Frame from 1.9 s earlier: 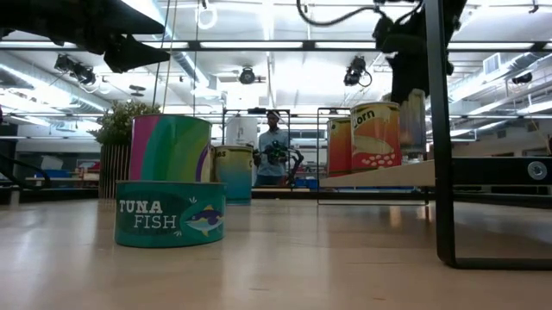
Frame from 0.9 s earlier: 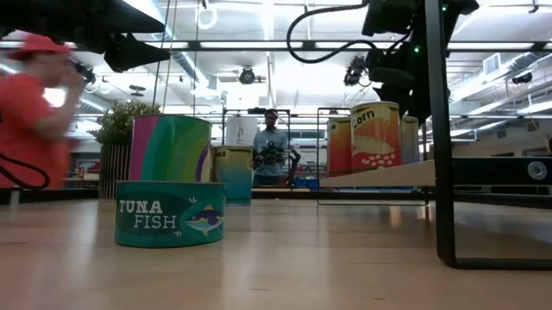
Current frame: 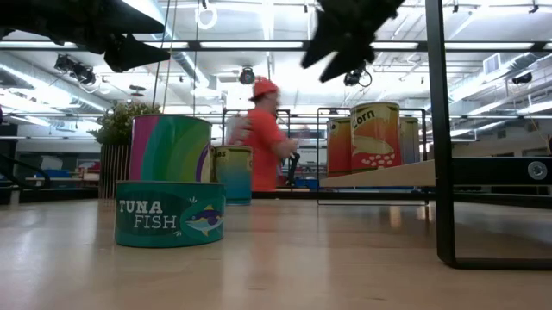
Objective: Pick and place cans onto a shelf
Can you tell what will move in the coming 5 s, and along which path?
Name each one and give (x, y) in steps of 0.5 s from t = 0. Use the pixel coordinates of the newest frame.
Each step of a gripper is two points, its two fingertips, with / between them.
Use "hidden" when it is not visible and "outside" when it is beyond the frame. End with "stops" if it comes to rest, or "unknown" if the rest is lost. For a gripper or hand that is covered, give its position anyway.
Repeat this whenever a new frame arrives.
blue and yellow can: (232, 175) (232, 175) (232, 175) (232, 175) (232, 175) (234, 175) (245, 133) (298, 106) (356, 97) (382, 113) (399, 123)
robot's left gripper: (170, 56)/(165, 29) (169, 64)/(163, 42) (167, 72)/(160, 52) (166, 73)/(160, 53) (166, 73)/(160, 53) (167, 72)/(160, 51) stops
robot's right gripper: (303, 68)/(320, 81) (241, 88)/(255, 95) (215, 111)/(228, 113) (213, 132)/(224, 133) (218, 147)/(229, 146) (224, 162)/(234, 159) (235, 115)/(245, 123) (268, 52)/(273, 72) (347, 78)/(347, 93) (394, 99)/(391, 113) (390, 103)/(391, 116)

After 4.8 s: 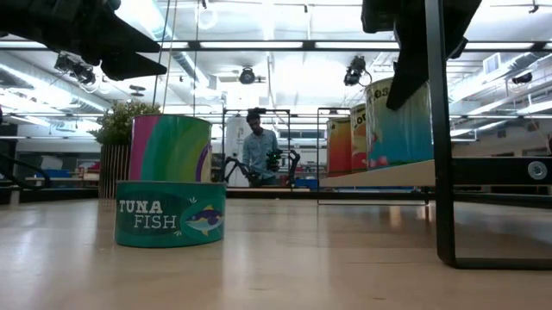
green oranges can: hidden hidden hidden hidden hidden hidden (208, 174) (223, 173) (234, 173) (240, 173) (244, 173)
robot's left gripper: (167, 70)/(161, 49) (167, 71)/(161, 48) (167, 71)/(161, 48) (167, 68)/(162, 45) (153, 99)/(160, 92) (152, 135)/(171, 138) (173, 159)/(186, 161) (198, 155)/(208, 155) (215, 148)/(222, 148) (220, 146)/(224, 143) (221, 144)/(225, 141)
robot's right gripper: (391, 108)/(391, 120) (376, 74)/(379, 92) (379, 76)/(373, 83) (362, 81)/(357, 79) (261, 50)/(275, 62) (231, 89)/(245, 93) (226, 105)/(240, 108) (226, 121)/(239, 120) (241, 136)/(253, 135) (245, 139)/(259, 144) (234, 162)/(247, 162)

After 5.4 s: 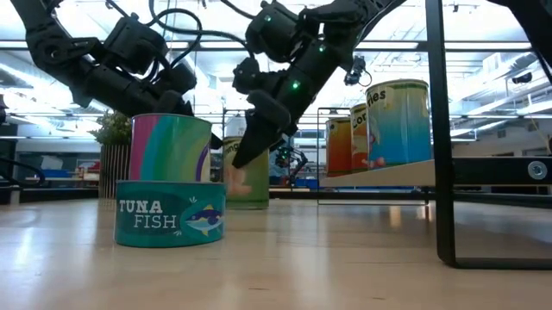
green oranges can: (246, 173) (263, 94) (343, 45) (420, 34) (460, 67) (473, 110) (467, 128) stops
robot's left gripper: (220, 147)/(223, 144) (217, 149)/(221, 146) (217, 149)/(222, 146) (227, 143)/(231, 131) (234, 135)/(237, 123) (233, 135)/(237, 125) (234, 130)/(238, 120) (230, 117)/(232, 103) (213, 107)/(206, 88) (176, 138)/(166, 122) (143, 141)/(127, 121)
robot's right gripper: (236, 162)/(246, 161) (255, 80)/(263, 94) (328, 6)/(327, 34) (412, 17)/(409, 43) (457, 44)/(456, 64) (456, 108)/(460, 118) (448, 111)/(454, 125) (424, 52)/(430, 71) outside/(330, 18) (255, 59)/(265, 69) (246, 79)/(254, 85)

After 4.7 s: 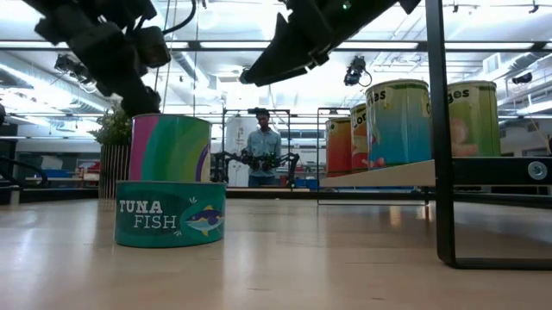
white mixed vegetables can: hidden hidden hidden hidden hidden (270, 89) (354, 83) (412, 97) (434, 103) (438, 106) (441, 110)
robot's left gripper: (169, 133)/(156, 112) (138, 149)/(122, 132) (146, 177)/(127, 178) (164, 183)/(151, 183) (194, 138)/(187, 130) (271, 111)/(266, 98) (357, 111)/(362, 96) (415, 96)/(423, 72) (417, 110)/(424, 93) (395, 89)/(407, 84) (363, 68)/(359, 69)
robot's right gripper: (248, 78)/(257, 82) (247, 79)/(254, 85) (245, 77)/(253, 83) (247, 78)/(256, 86) (302, 25)/(306, 40) (361, 13)/(365, 25) (377, 9)/(380, 23) (375, 4)/(378, 20) (373, 1)/(376, 18) outside/(375, 17) (372, 3)/(367, 24)

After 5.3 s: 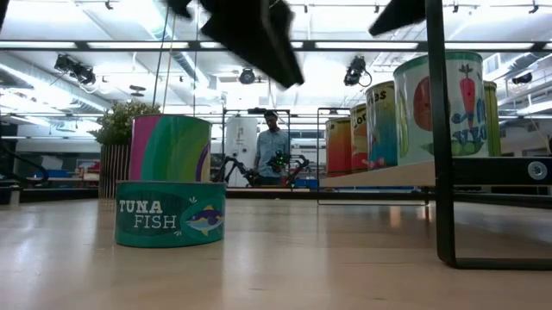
white mixed vegetables can: (441, 110) (441, 110) (441, 110) (427, 116) stops
rainbow striped can: (170, 171) (170, 171) (170, 171) (170, 171) (170, 171) (170, 171) (172, 171) (220, 172) (249, 173) (262, 173) (269, 173)
robot's left gripper: (304, 81)/(293, 83) (252, 58)/(243, 55) (222, 20)/(215, 11) (216, 5)/outside (167, 63)/(141, 44) (145, 136)/(101, 113) (166, 186)/(122, 181) (204, 178)/(181, 174) (231, 188)/(212, 187) (246, 176)/(227, 172) (246, 145)/(228, 143)
robot's right gripper: outside/(372, 32) (432, 49)/(387, 67) (430, 74)/(384, 81) (416, 92)/(379, 87) (390, 43)/(361, 47) (370, 26)/(348, 34) (363, 26)/(343, 34) (360, 21)/(341, 31) (358, 14)/(340, 31) (332, 4)/(320, 32) (336, 31)/(327, 54)

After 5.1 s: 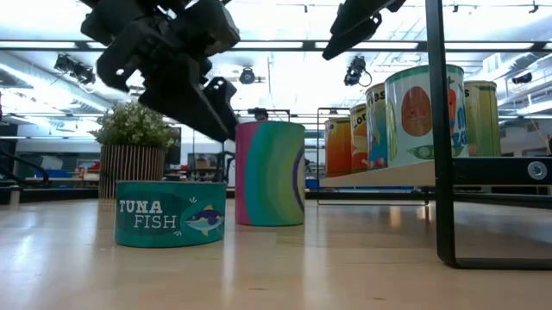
robot's left gripper: (245, 142)/(227, 140) (216, 153)/(184, 147) (223, 157)/(201, 157) (227, 157)/(207, 163) (228, 157)/(208, 162) (232, 154)/(212, 161) (233, 153)/(214, 159) (227, 156)/(205, 157) (222, 149)/(198, 131) (230, 145)/(220, 120) (259, 122)/(258, 92)
robot's right gripper: (335, 33)/(326, 56) (329, 32)/(322, 55) (365, 50)/(359, 63) (354, 40)/(349, 60) (379, 17)/(339, 34) (394, 12)/(343, 33) (415, 38)/(355, 53) (430, 35)/(356, 43) (490, 54)/(395, 49) (466, 85)/(389, 60) (480, 76)/(387, 61)

